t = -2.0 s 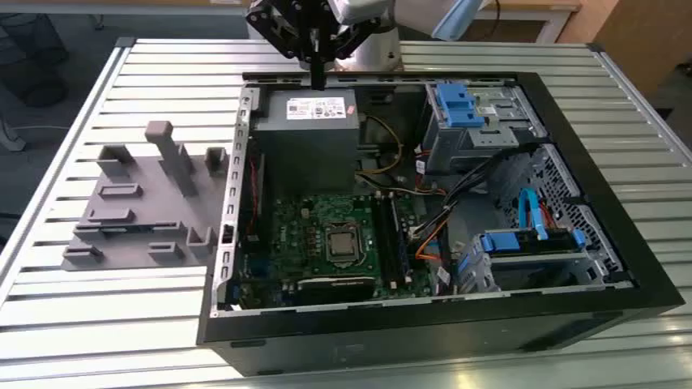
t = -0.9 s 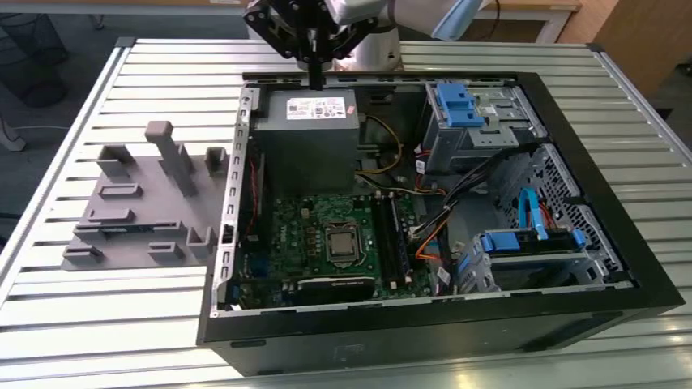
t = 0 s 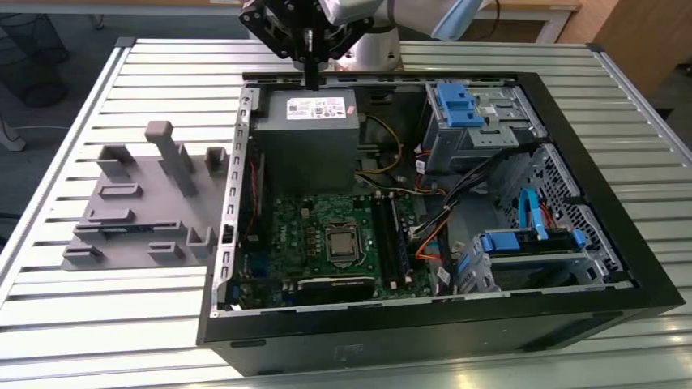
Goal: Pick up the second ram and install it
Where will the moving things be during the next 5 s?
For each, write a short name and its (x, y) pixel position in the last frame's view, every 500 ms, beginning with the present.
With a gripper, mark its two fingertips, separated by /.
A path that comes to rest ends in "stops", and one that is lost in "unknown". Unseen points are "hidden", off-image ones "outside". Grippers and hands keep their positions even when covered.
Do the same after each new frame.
gripper: (314, 91)/(314, 91) (312, 91)/(312, 91) (310, 91)/(310, 91) (308, 91)/(308, 91) (307, 91)/(306, 91) (306, 91)/(305, 91) (304, 91)/(304, 91) (303, 91)/(303, 91) stops

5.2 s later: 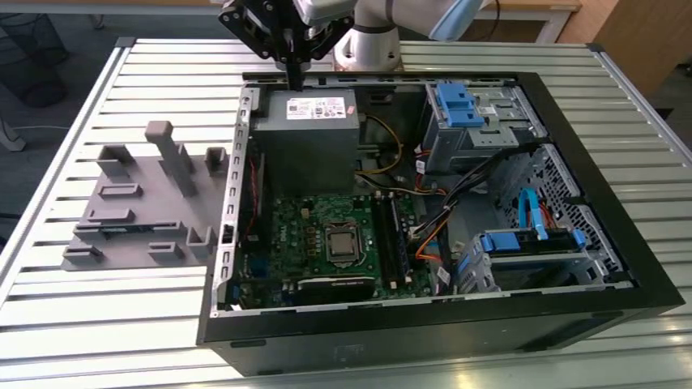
gripper: (298, 91)/(298, 91) (296, 91)/(296, 91) (295, 91)/(294, 91) (293, 91)/(293, 91) (292, 91)/(291, 91) (290, 91)/(290, 91) (289, 91)/(289, 91) (288, 91)/(287, 91) stops

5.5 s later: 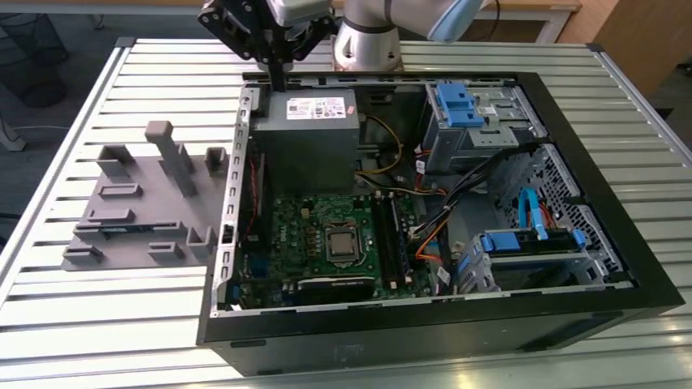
gripper: (282, 92)/(281, 92) (280, 92)/(279, 92) (277, 92)/(276, 92) (274, 92)/(274, 92) (272, 92)/(271, 92) (269, 92)/(269, 92) (267, 93)/(267, 93) (265, 93)/(265, 93) (263, 93)/(263, 93) stops

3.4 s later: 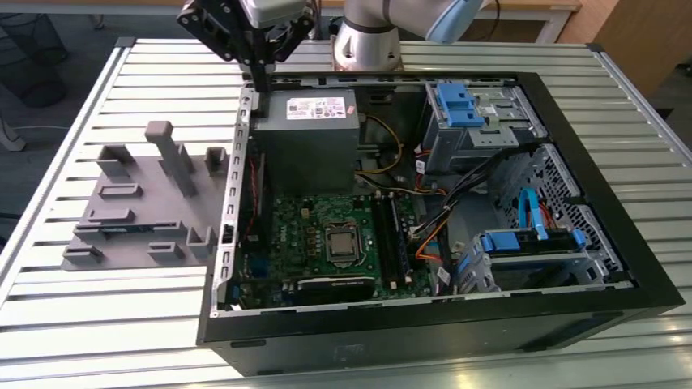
gripper: (266, 93)/(265, 93) (264, 93)/(263, 93) (262, 93)/(261, 93) (260, 93)/(260, 93) (258, 94)/(258, 94) (256, 94)/(256, 94) (255, 94)/(254, 94) (253, 94)/(252, 94) stops

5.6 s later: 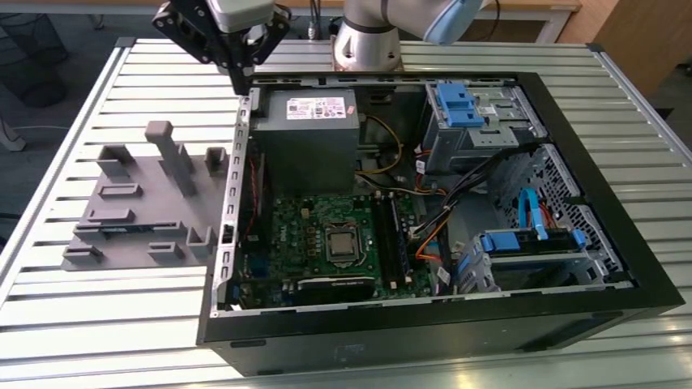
gripper: (246, 95)/(245, 95) (244, 95)/(244, 95) (243, 95)/(242, 95) (241, 96)/(241, 96) (240, 96)/(239, 96) (238, 96)/(237, 96) (236, 96)/(236, 96) stops

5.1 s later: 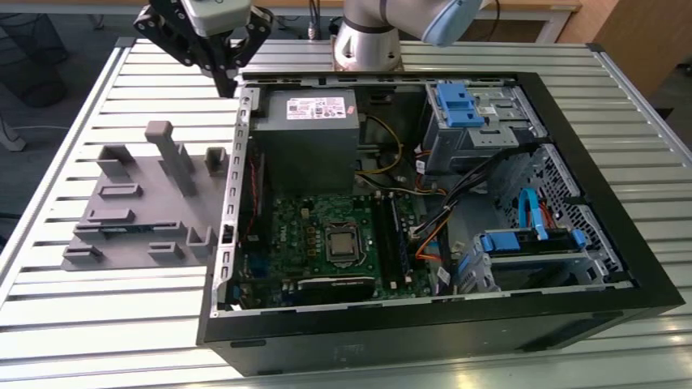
gripper: (231, 97)/(230, 97) (229, 97)/(229, 97) (228, 98)/(227, 98) (226, 98)/(225, 98) (223, 98)/(222, 98) (219, 98)/(218, 98) (213, 98)/(212, 98) (206, 98)/(206, 98) (199, 98)/(199, 98) (193, 98)/(192, 98) (188, 99)/(187, 99)

